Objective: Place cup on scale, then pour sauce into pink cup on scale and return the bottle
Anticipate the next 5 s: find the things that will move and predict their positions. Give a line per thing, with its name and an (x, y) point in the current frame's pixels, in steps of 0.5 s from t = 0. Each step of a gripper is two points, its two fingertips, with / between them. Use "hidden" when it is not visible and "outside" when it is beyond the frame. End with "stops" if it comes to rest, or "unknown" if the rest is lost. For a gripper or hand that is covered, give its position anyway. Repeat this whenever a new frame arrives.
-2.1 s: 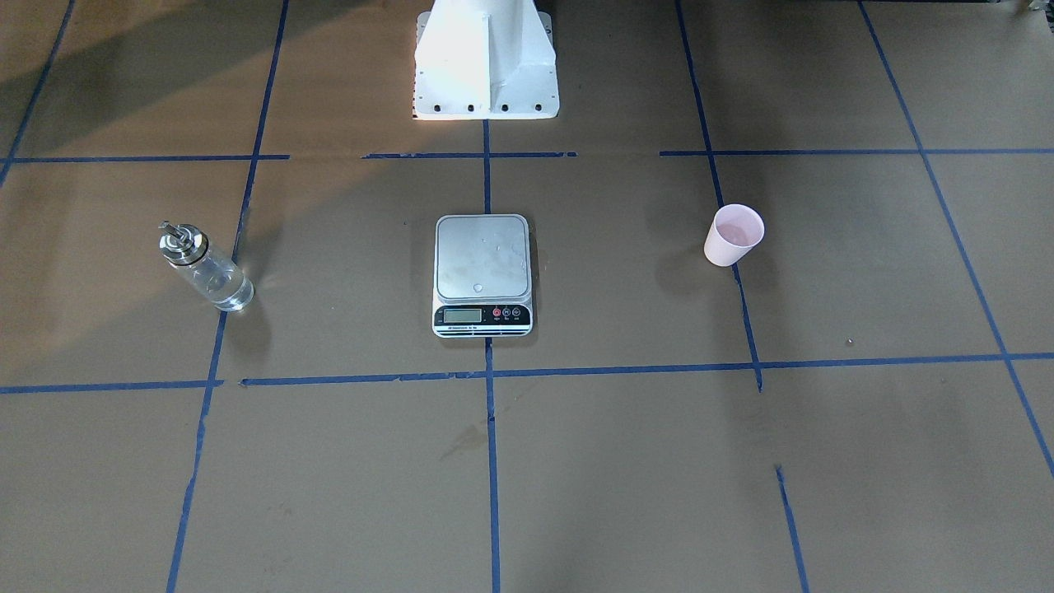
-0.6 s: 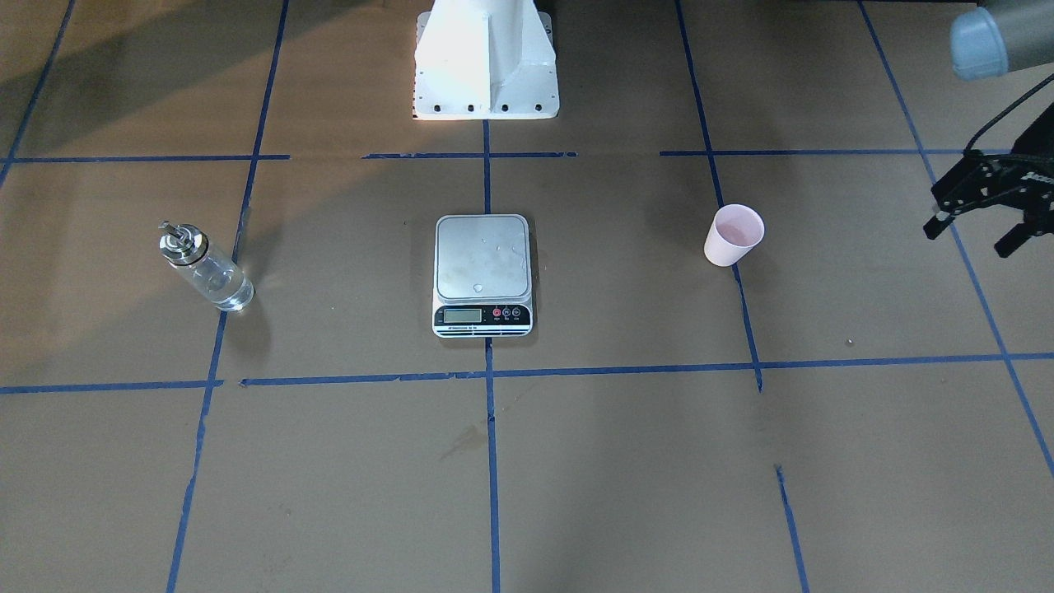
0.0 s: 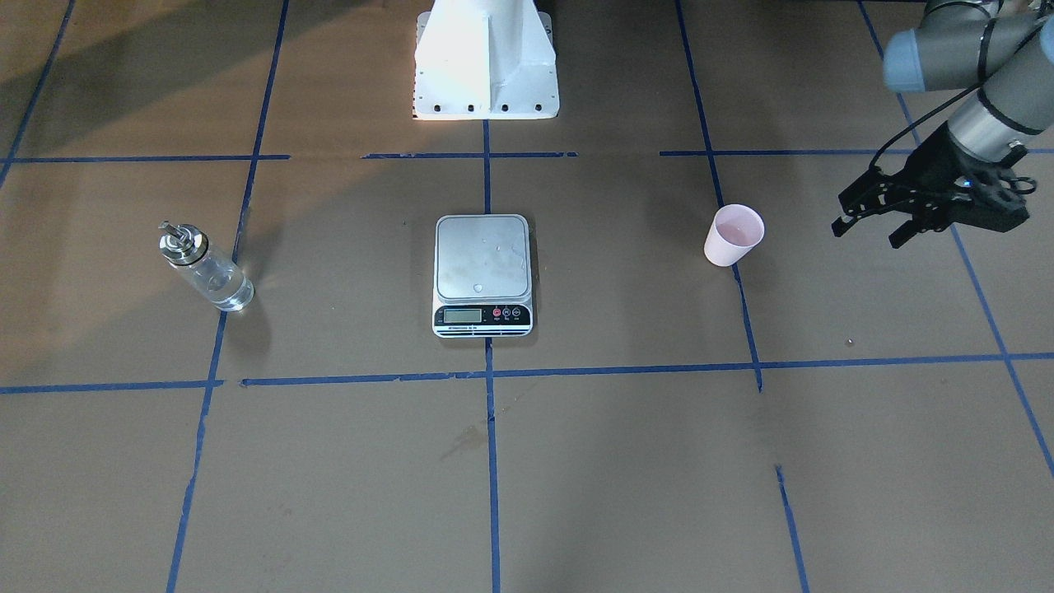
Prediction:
pink cup: (733, 234) (733, 234) (732, 234) (730, 235) (713, 235) (657, 232) (601, 232) (544, 238) (489, 244) stops
robot's left gripper: (891, 244)/(838, 233) (822, 234)/(772, 229) (793, 231)/(744, 226) (771, 236)/(737, 233) (750, 236)/(748, 235) (719, 219)/(717, 219) (596, 231)/(594, 231) (528, 241)/(526, 241) (510, 234)/(508, 234) (510, 237)/(507, 238) (530, 201)/(477, 211)

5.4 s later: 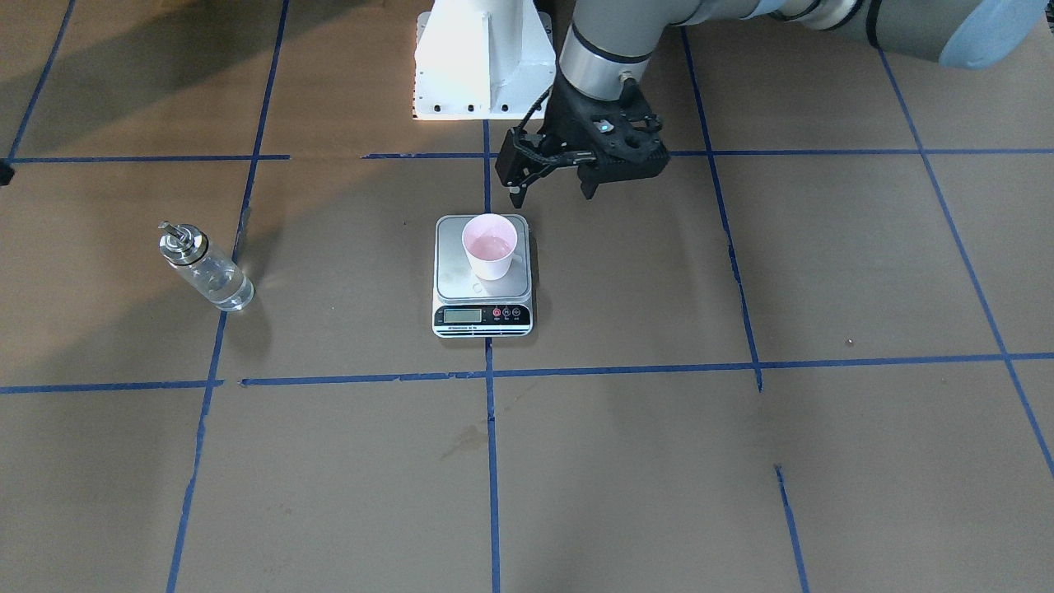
clear glass bottle with metal spout: (208, 269) (208, 269) (208, 269) (208, 269) (208, 269) (207, 269) (206, 270) (214, 270) (231, 270) (262, 256) (298, 237)
robot's left gripper: (582, 195)/(517, 202) (712, 213)/(639, 214) (842, 235)/(764, 234) (881, 242)/(801, 241) (885, 245)/(805, 245) (884, 246)/(805, 247) (883, 246)/(803, 246) (883, 245)/(803, 246) (882, 244)/(803, 244) (903, 240)/(824, 239) outside/(966, 232)
robot's right gripper: (13, 180)/outside (183, 152)/(117, 150) (237, 173)/(174, 168) (227, 232)/(164, 224) (242, 262)/(180, 254) (252, 270)/(191, 262) (241, 280)/(179, 271) (245, 287)/(184, 278) (254, 292)/(206, 289) (278, 273)/(225, 275) (306, 263)/(256, 264)

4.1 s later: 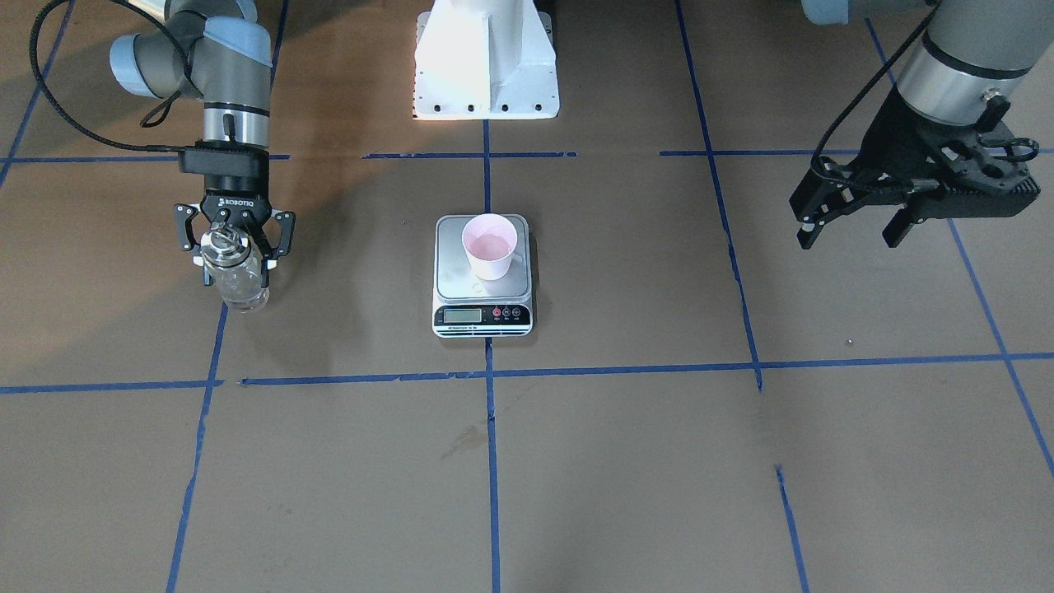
clear glass bottle with metal spout: (235, 270) (271, 251) (307, 232) (331, 229) (351, 230) (372, 232) (374, 239) (375, 246) (375, 253) (362, 247) (349, 241)
robot's left gripper: (884, 243)/(805, 243) (925, 242)/(844, 237) outside/(1009, 232) outside outside outside outside outside outside outside outside
robot's right gripper: (263, 288)/(213, 286) (283, 270)/(231, 272) (317, 259)/(270, 258) (361, 243)/(330, 233) (379, 252)/(361, 237) (369, 259)/(368, 238) (358, 263)/(370, 242) (353, 262)/(371, 241) (369, 281)/(367, 262) (393, 285)/(372, 271) (400, 256)/(361, 251)

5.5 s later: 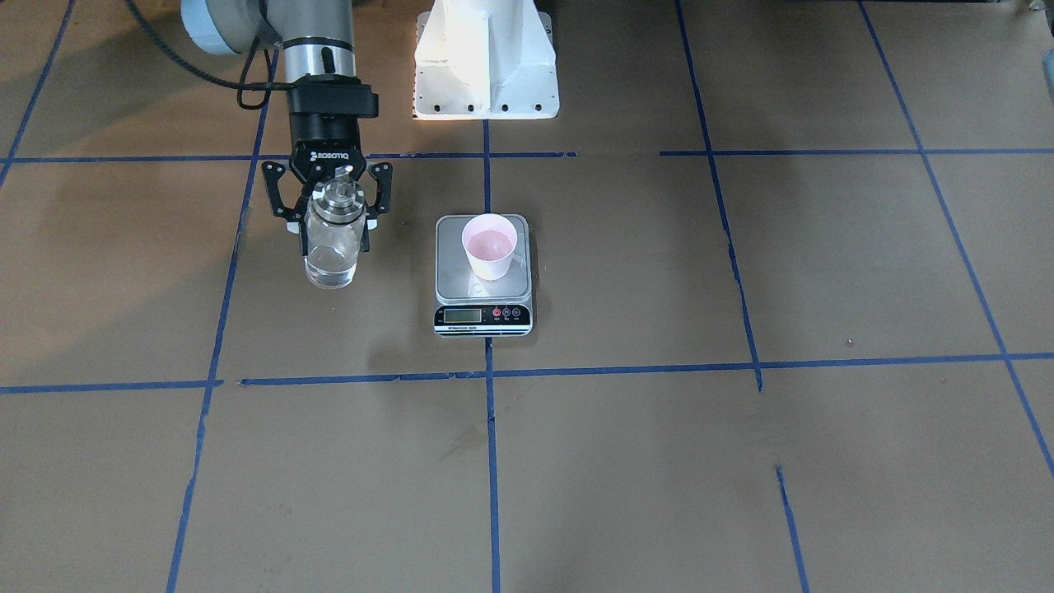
clear glass bottle with metal spout: (334, 234) (270, 258) (205, 282) (190, 287) (193, 286) (197, 286) stops
robot's right gripper: (361, 255)/(308, 258) (281, 283)/(229, 286) (236, 307)/(189, 307) (210, 308)/(164, 307) (227, 303)/(181, 302) (225, 302)/(178, 301) (230, 300)/(172, 298) (242, 276)/(178, 278) (199, 241)/(136, 244) (132, 203)/(61, 207) outside

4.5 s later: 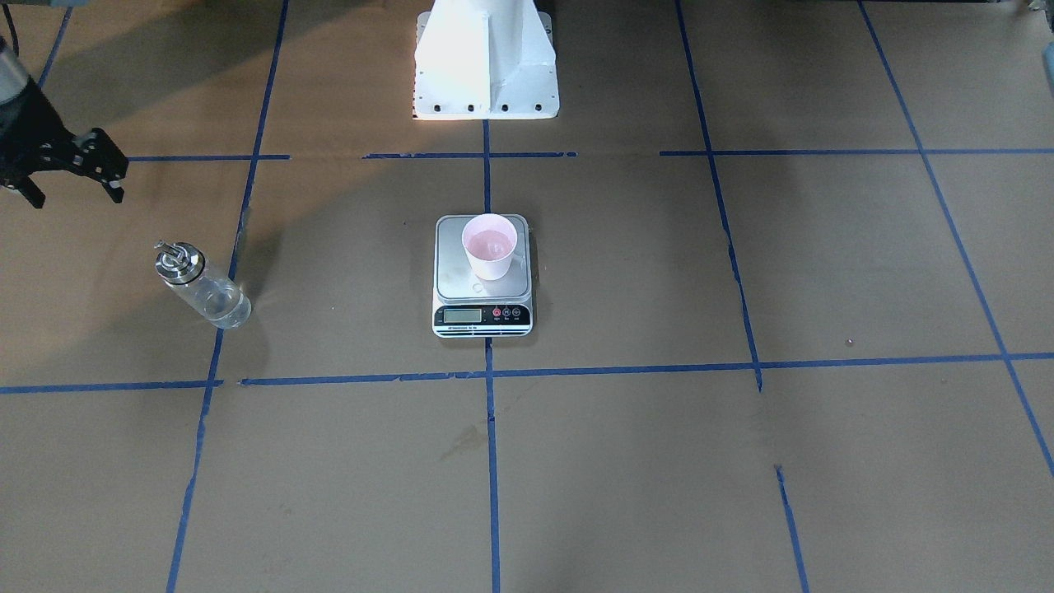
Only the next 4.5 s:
robot's right gripper: (121, 200)/(49, 204) outside outside outside outside outside outside stops

